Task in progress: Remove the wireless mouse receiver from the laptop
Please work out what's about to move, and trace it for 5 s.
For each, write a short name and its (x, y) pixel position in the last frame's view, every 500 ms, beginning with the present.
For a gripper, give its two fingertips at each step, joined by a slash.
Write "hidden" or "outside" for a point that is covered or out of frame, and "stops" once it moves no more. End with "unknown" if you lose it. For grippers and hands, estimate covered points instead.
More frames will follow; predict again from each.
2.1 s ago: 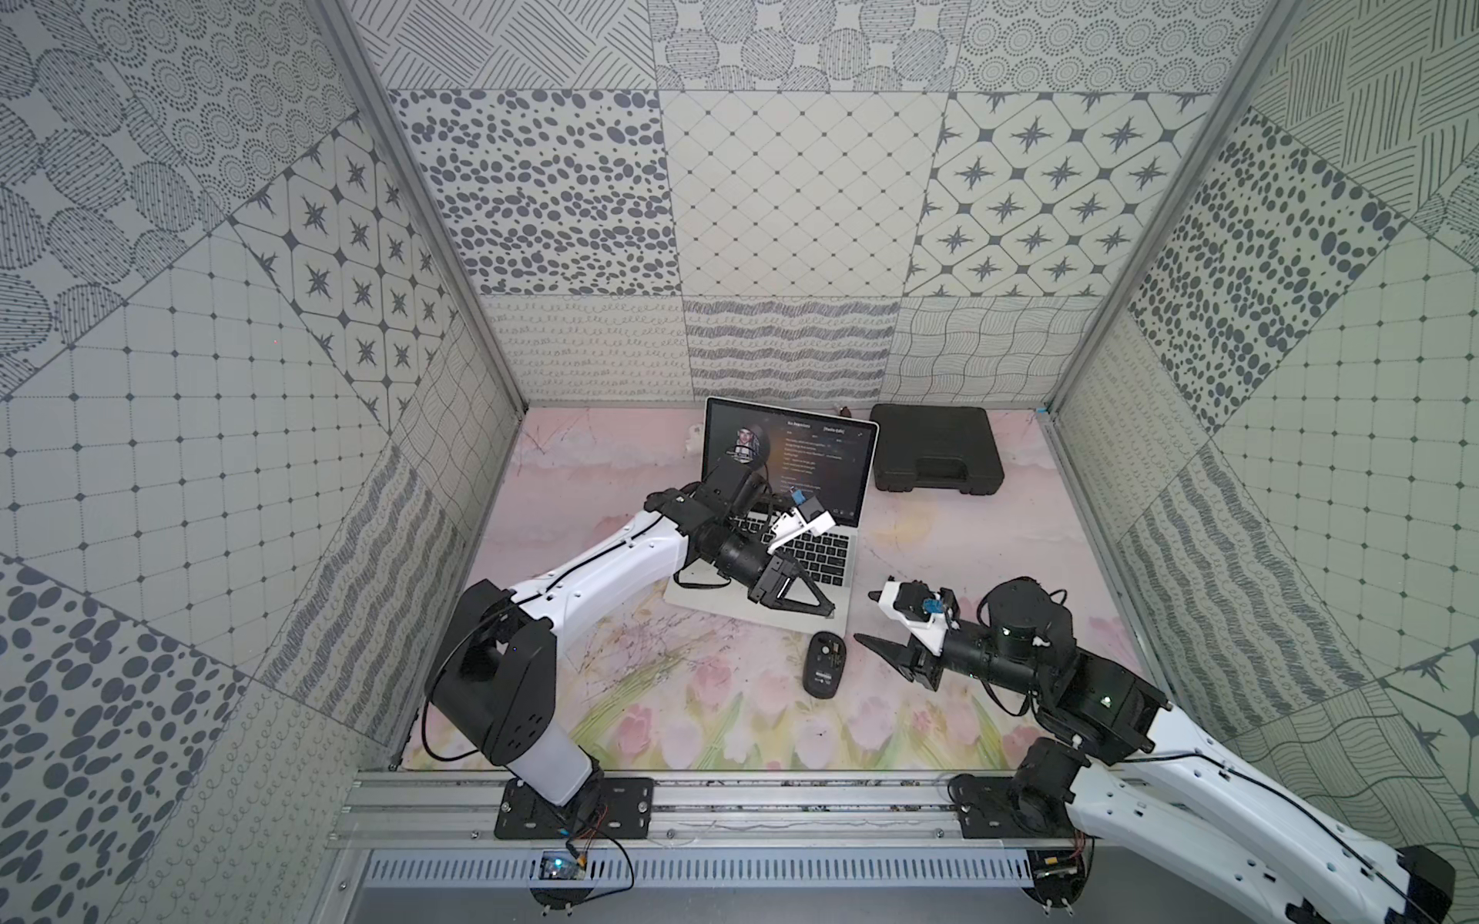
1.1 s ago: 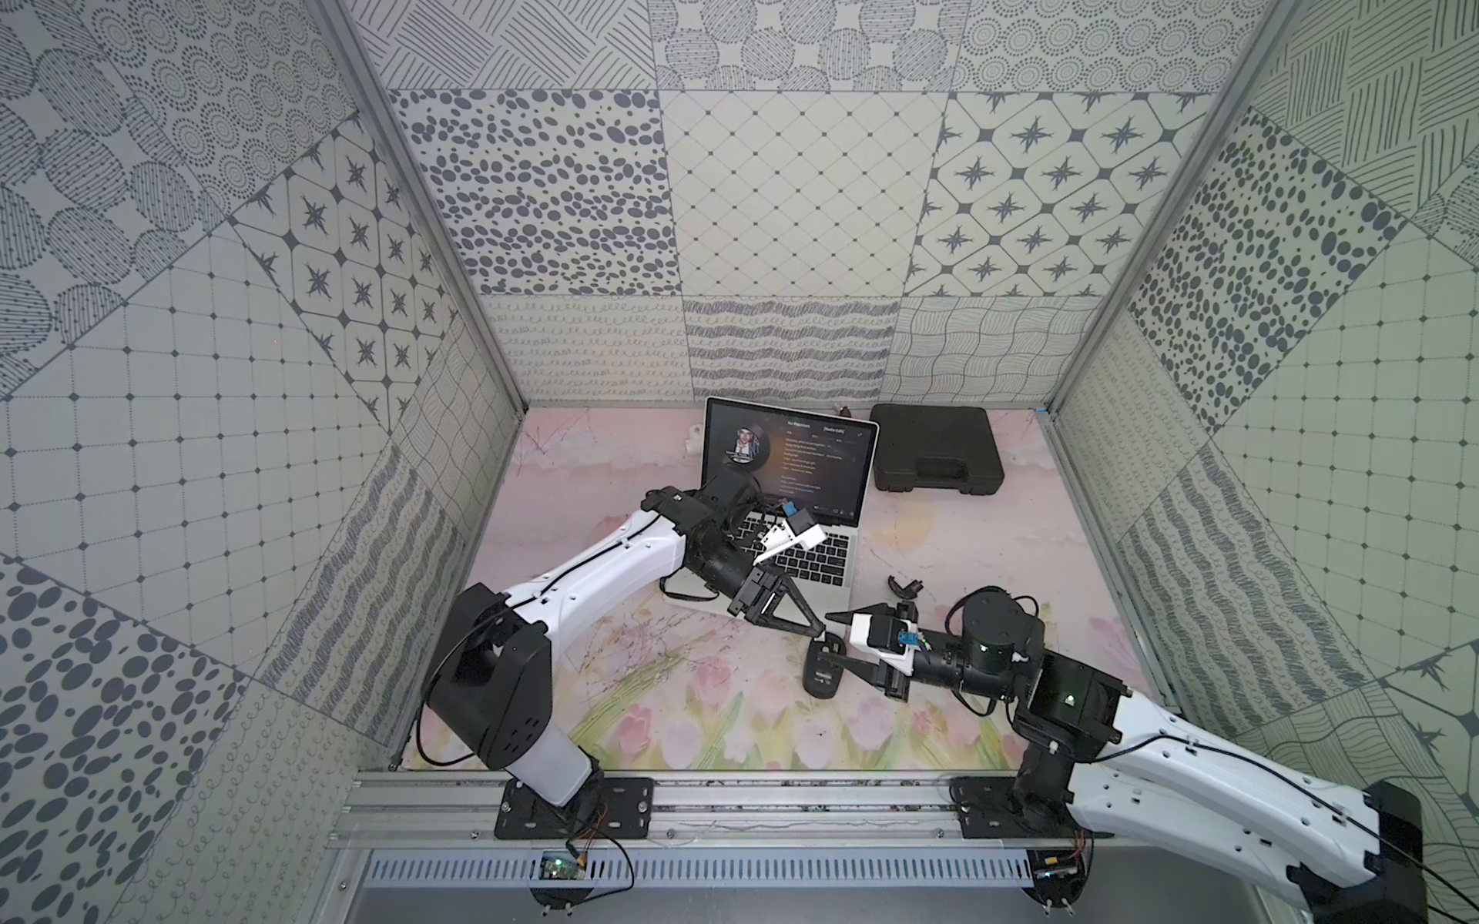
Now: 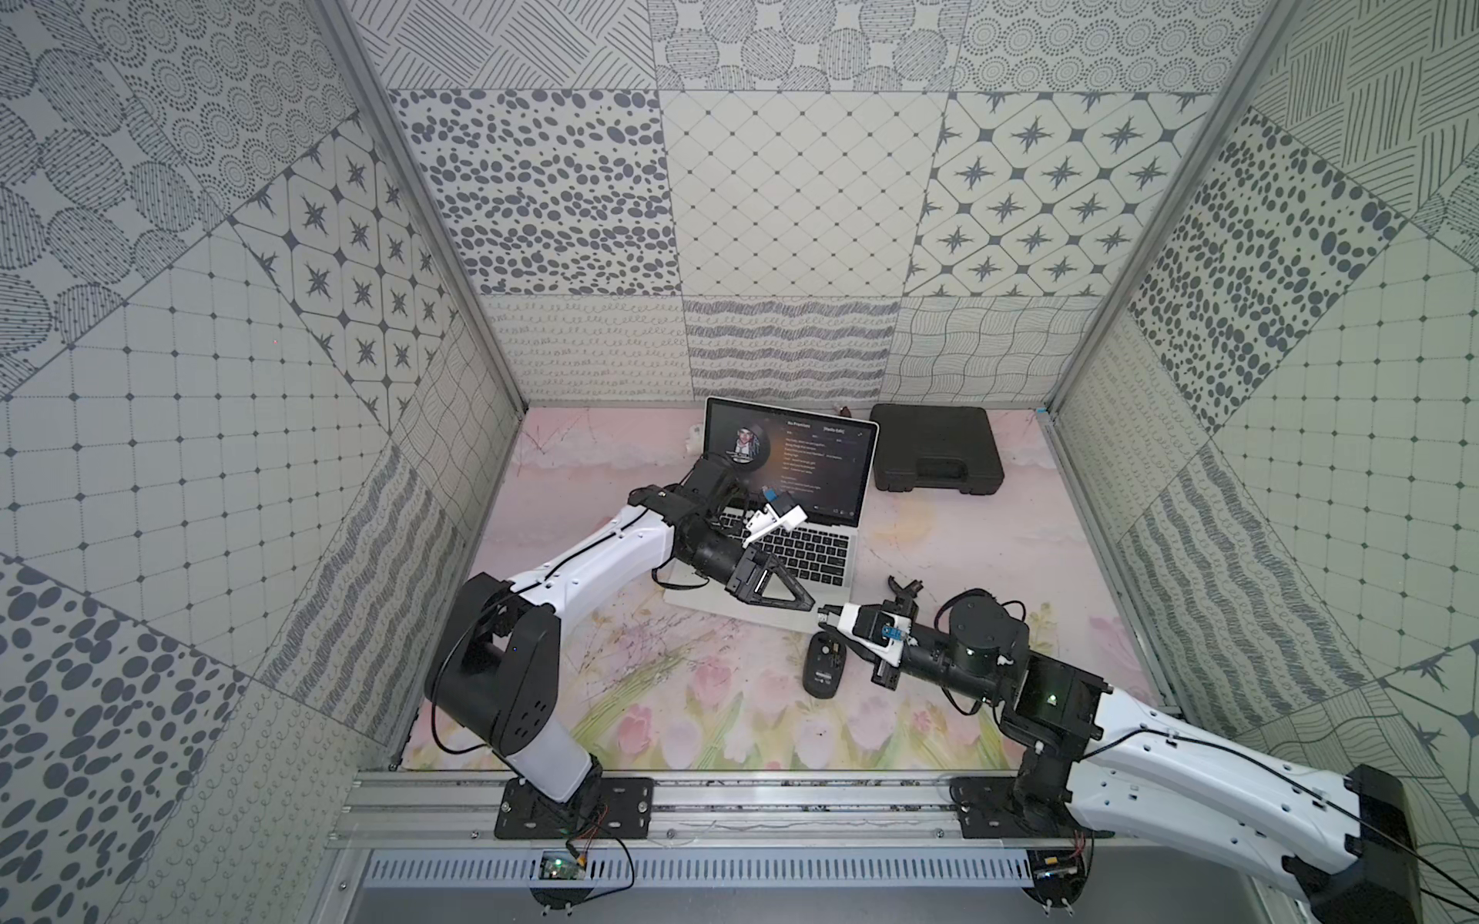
tiny USB mouse receiver: (820, 610) (825, 594) (820, 587) (824, 584) (830, 580) (835, 579) (834, 577) (827, 589) (816, 608) stops
robot's left gripper: (805, 605)/(811, 606) (761, 600)/(789, 592) (793, 559)/(805, 553) (825, 564)/(828, 561) (832, 572)/(833, 572) (839, 572)/(840, 571) (833, 574)/(834, 573) (822, 582)/(822, 583) (804, 609)/(804, 612) stops
robot's right gripper: (821, 622)/(826, 609) (828, 592)/(836, 583) (821, 587)/(830, 578) (825, 582)/(834, 573) (829, 577)/(838, 568) (823, 583)/(848, 560) (882, 538)/(916, 527) (850, 577)/(865, 598) (826, 585)/(837, 607) (809, 597)/(818, 616) (800, 605)/(808, 620)

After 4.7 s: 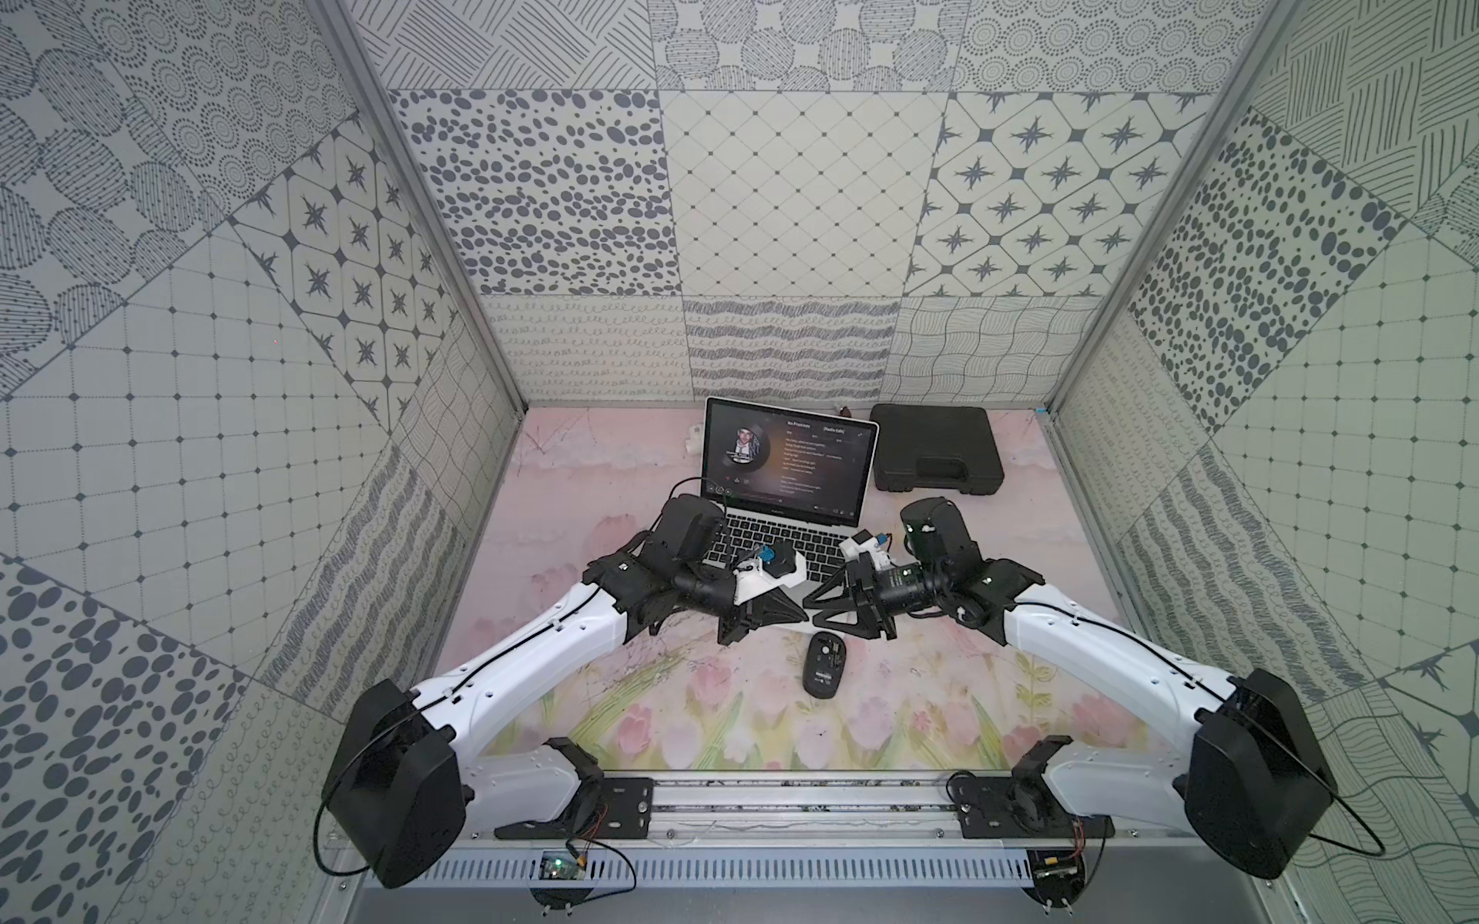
robot's right gripper: (804, 604)/(813, 622) (796, 607)/(803, 620) (790, 609)/(797, 620) (790, 612)/(796, 622) (787, 614)/(792, 626) (788, 616)/(790, 620) (802, 605)/(812, 622) (835, 604)/(842, 600) (816, 615)/(821, 610) (809, 626)/(813, 620) (808, 630)/(809, 625)

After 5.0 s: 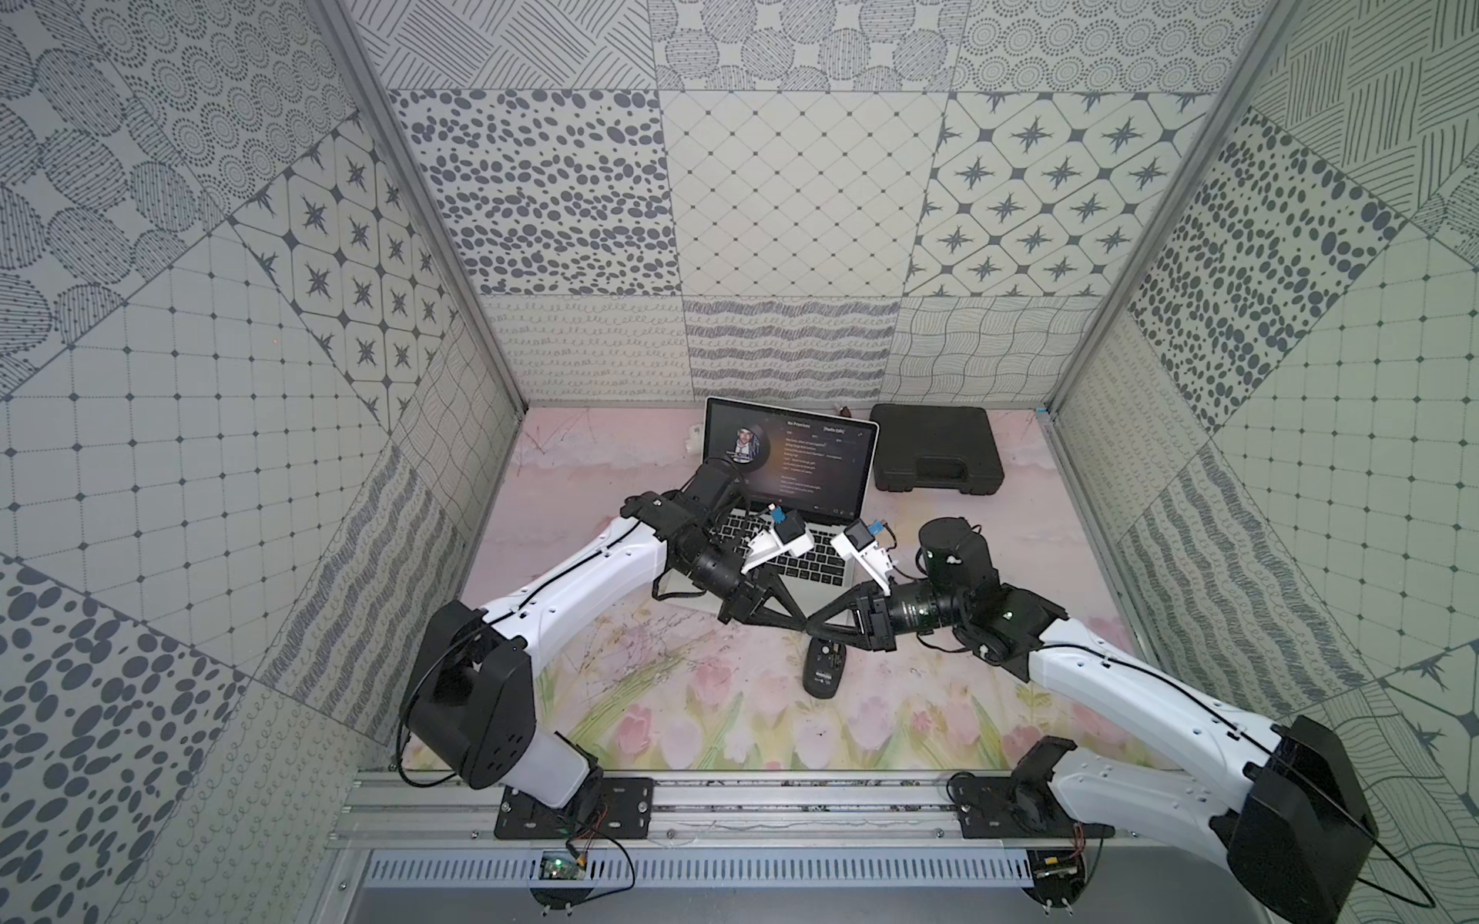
tiny USB mouse receiver: (809, 626) (808, 628) (807, 629) (806, 631) (805, 629) (817, 627) (840, 647) (854, 652) (862, 635) (868, 623) (870, 617)
robot's left gripper: (804, 623)/(804, 625) (804, 624)/(804, 626) (803, 625)/(803, 626) (803, 626)/(803, 628) (803, 622)/(803, 632) (765, 572)/(781, 605) (764, 609)/(793, 615) (769, 683)/(812, 703) (810, 680)/(854, 709) (785, 669)/(831, 690) (785, 649)/(835, 662)
robot's right gripper: (808, 630)/(809, 625) (803, 643)/(805, 640) (803, 644)/(806, 639) (803, 639)/(805, 635) (804, 636)/(805, 635) (818, 626)/(820, 625) (844, 651)/(846, 649) (856, 656)/(859, 654) (864, 639)/(867, 637) (871, 630)/(875, 629) (879, 618)/(882, 617)

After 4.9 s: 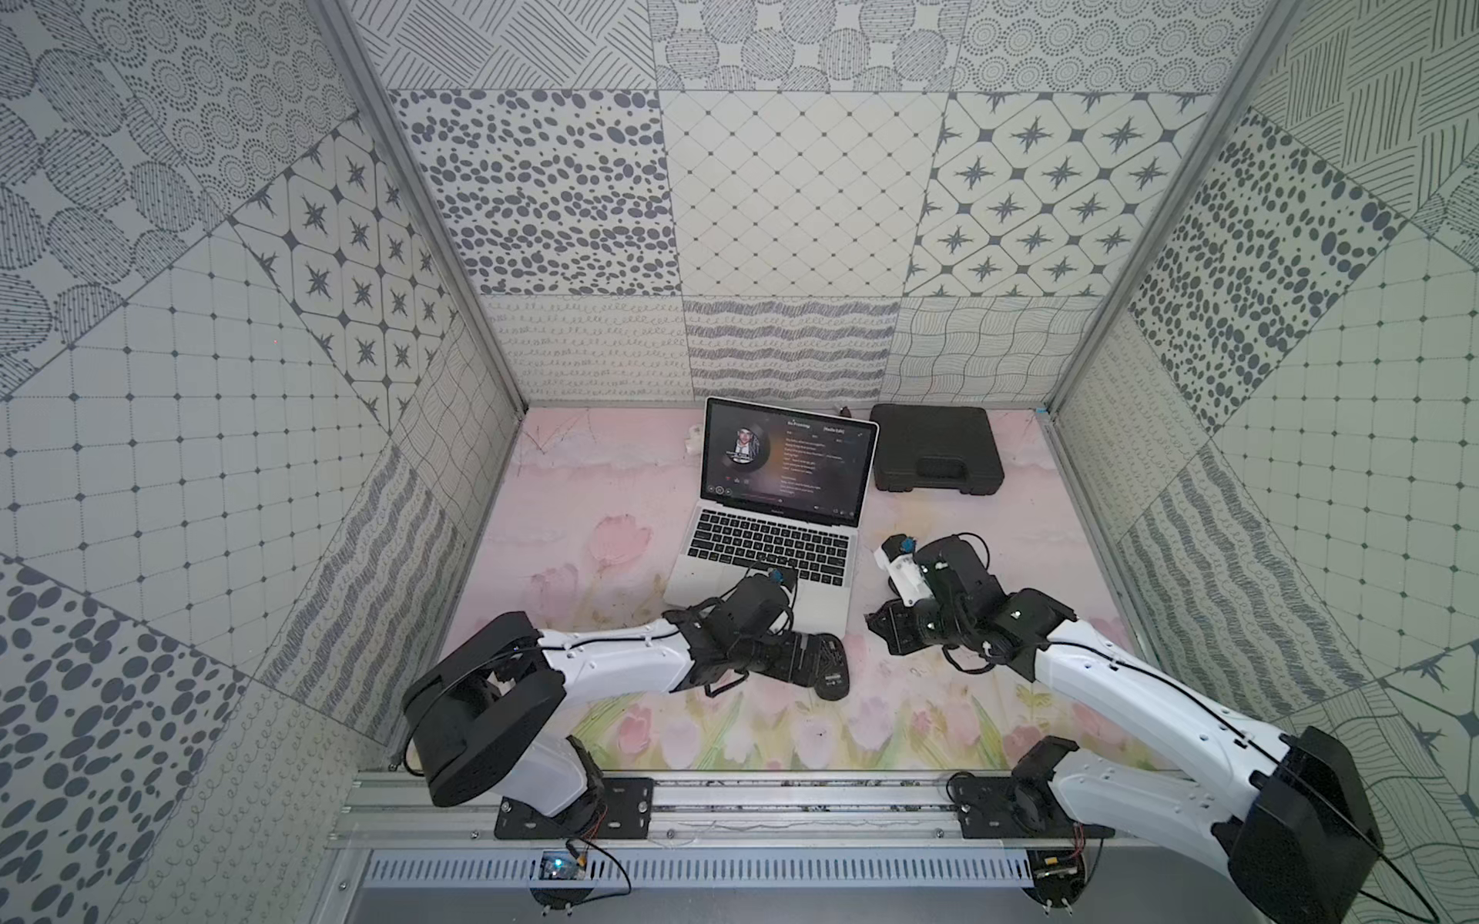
tiny USB mouse receiver: (867, 619) (886, 608) (890, 605) (876, 614) (871, 616) (867, 615) (865, 612) (864, 618) (862, 632) (859, 646) (853, 655)
robot's left gripper: (781, 648)/(830, 662) (817, 641)/(865, 650) (820, 622)/(868, 629) (773, 665)/(814, 702) (782, 675)/(816, 727) (813, 665)/(849, 720) (808, 652)/(843, 696) (812, 653)/(835, 684) (823, 650)/(843, 683) (813, 661)/(830, 696) (806, 667)/(820, 703)
robot's right gripper: (870, 623)/(873, 622) (893, 608)/(896, 607) (891, 605)/(895, 605) (878, 620)/(881, 619) (874, 625)/(877, 624) (871, 620)/(874, 619) (866, 616)/(869, 615) (869, 622)/(872, 622) (858, 634)/(861, 633) (862, 648)/(866, 647) (856, 662)/(859, 661)

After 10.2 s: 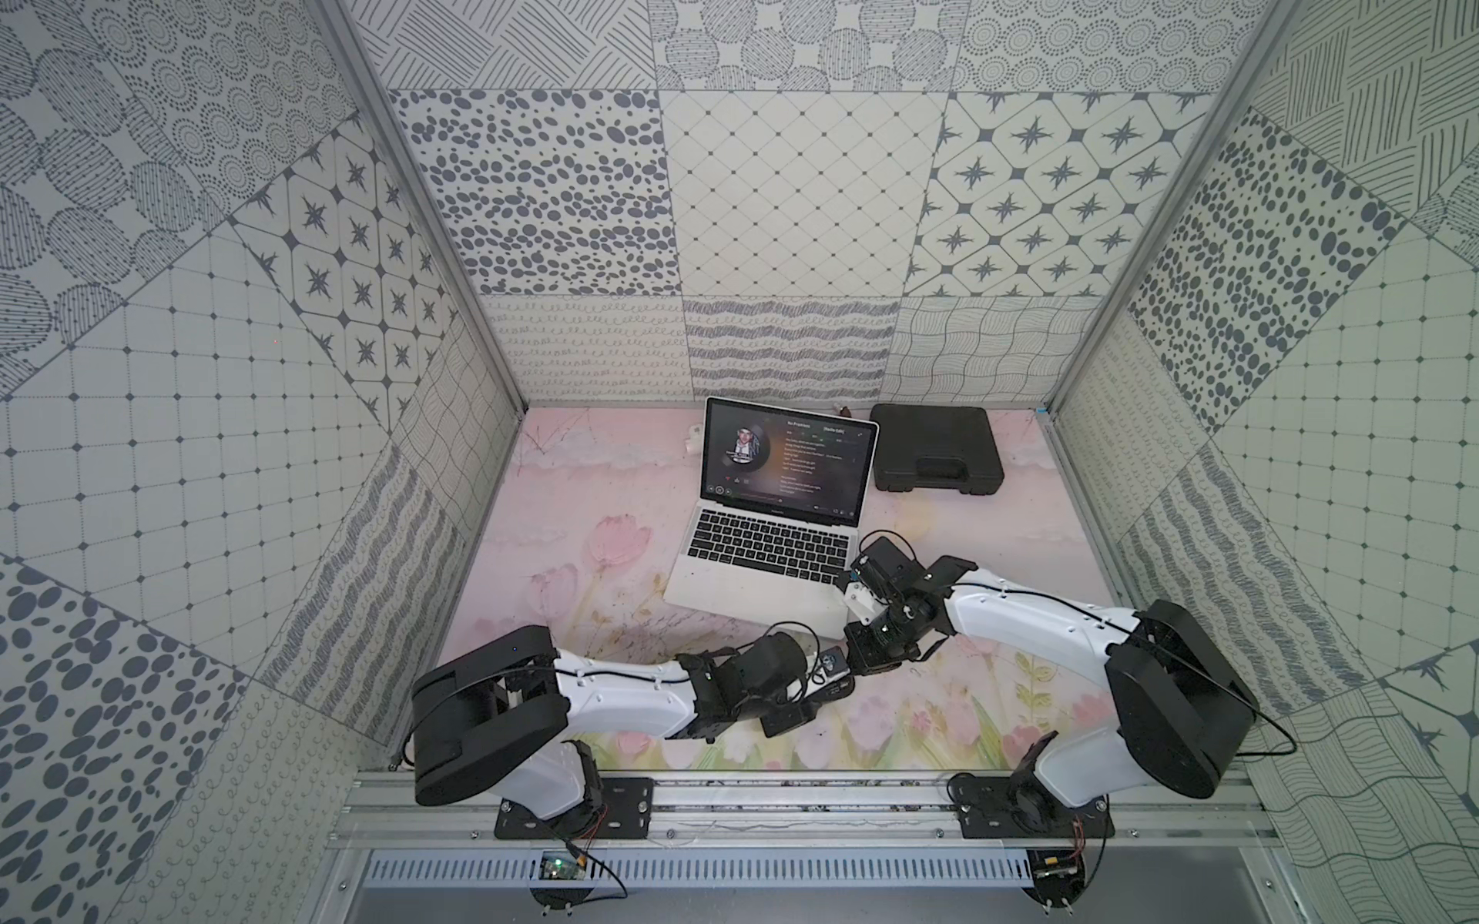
robot's right gripper: (848, 672)/(851, 671) (845, 671)/(849, 671) (843, 673)/(846, 672) (838, 674)/(848, 672) (833, 675)/(854, 672) (847, 638)/(873, 637) (886, 609)/(908, 606) (883, 587)/(899, 577) (888, 591)/(901, 582) stops

